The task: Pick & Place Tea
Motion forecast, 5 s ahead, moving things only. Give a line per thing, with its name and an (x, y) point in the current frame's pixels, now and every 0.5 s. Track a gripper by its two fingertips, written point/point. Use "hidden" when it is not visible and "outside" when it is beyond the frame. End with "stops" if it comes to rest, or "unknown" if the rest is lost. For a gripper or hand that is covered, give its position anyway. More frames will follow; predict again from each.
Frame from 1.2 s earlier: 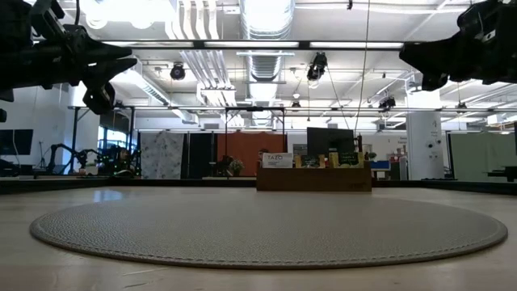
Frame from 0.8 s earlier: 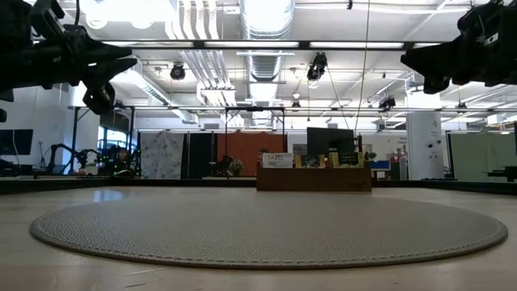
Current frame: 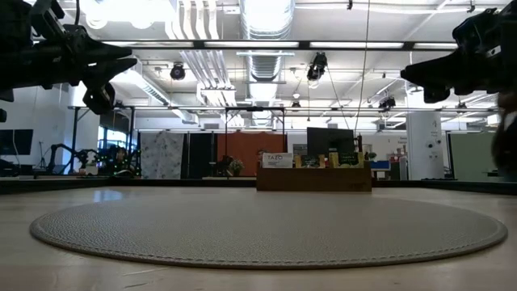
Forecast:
robot's left gripper: (137, 70)/(135, 62) (137, 70)/(135, 62) (137, 70)/(135, 62) (134, 66)/(130, 58) (133, 82)/(129, 79) (130, 82)/(125, 79) (130, 81)/(126, 78) (131, 78)/(127, 74) stops

